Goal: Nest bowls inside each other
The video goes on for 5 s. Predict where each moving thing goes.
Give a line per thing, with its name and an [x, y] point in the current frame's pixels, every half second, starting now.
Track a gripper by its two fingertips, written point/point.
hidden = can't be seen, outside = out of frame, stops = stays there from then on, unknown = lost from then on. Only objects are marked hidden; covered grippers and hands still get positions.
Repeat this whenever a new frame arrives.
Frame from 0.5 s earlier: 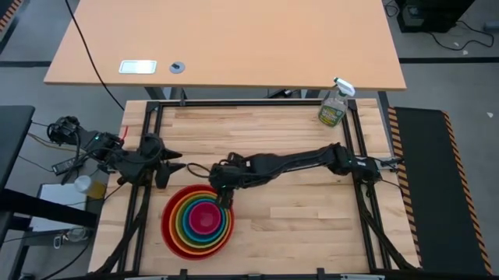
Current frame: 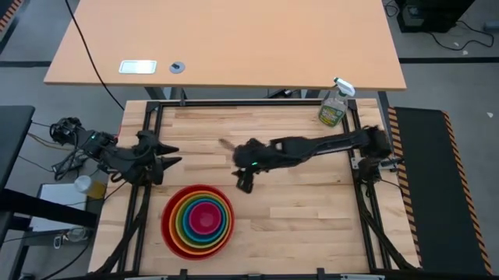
robot's left gripper: [179, 150]/[182, 158] [176, 147]/[177, 152] [179, 149]/[180, 152] [190, 157]/[190, 159] [189, 145]/[190, 146] [188, 138]/[190, 139] [191, 141]/[193, 143] [194, 145]/[196, 148] stops
robot's right gripper: [232, 173]/[235, 164] [260, 149]/[264, 144] [281, 138]/[284, 136] [291, 135]/[292, 135] [298, 132]/[299, 132] [303, 126]/[303, 126] [305, 129]/[306, 130] [306, 130]/[305, 129] [308, 146]/[306, 140] stops

